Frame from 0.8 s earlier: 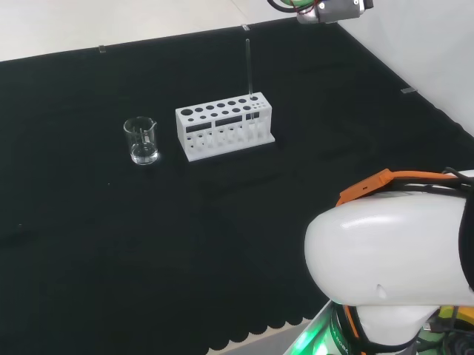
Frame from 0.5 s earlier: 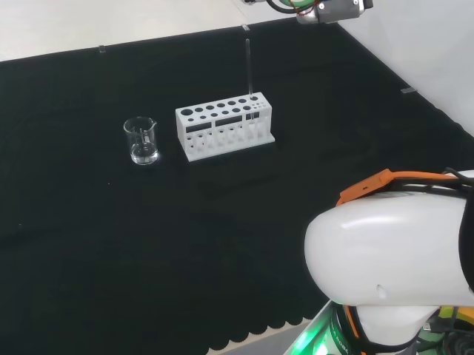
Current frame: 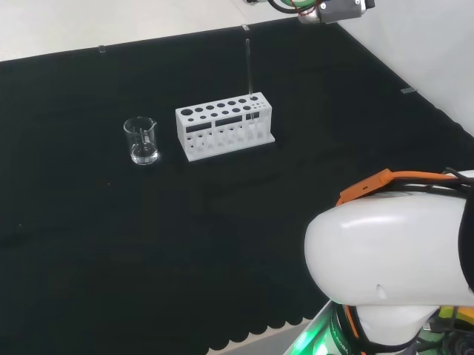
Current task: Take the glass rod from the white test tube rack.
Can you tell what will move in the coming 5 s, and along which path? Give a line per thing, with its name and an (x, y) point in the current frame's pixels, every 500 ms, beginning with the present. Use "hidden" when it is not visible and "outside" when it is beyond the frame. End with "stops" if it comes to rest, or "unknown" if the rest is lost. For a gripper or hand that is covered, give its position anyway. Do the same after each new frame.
robot's hand: outside outside outside outside outside outside outside outside outside outside (244, 9)

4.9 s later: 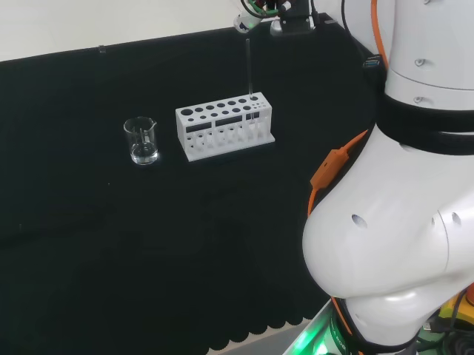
glass rod: (250, 85) (250, 85) (250, 85) (250, 85) (250, 85) (250, 85) (251, 85) (252, 85) (251, 82) (248, 69) (245, 53)
robot's hand: (245, 7) (244, 18) (246, 29) (244, 37) (244, 41) (239, 47) (242, 48) (246, 49) (246, 45) (247, 39) (241, 8)

